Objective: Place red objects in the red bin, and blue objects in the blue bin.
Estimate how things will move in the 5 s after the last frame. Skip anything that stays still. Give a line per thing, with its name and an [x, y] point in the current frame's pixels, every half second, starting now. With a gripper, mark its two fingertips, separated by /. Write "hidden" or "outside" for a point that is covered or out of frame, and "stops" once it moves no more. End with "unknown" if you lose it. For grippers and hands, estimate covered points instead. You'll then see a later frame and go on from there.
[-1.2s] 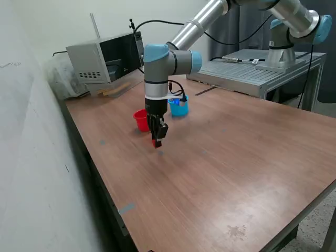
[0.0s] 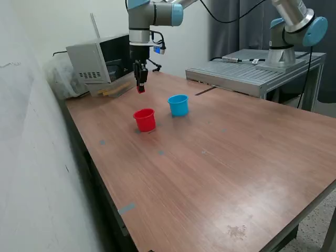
small red block: [141, 89] [144, 102] [144, 107] [144, 109] hidden hidden hidden hidden hidden hidden hidden
gripper: [141, 91]/[141, 91] [144, 104]/[144, 104] [144, 109]/[144, 109] [144, 110]/[144, 110] [141, 100]/[147, 107] [159, 74]/[168, 78] [191, 26]/[205, 27] outside outside stops

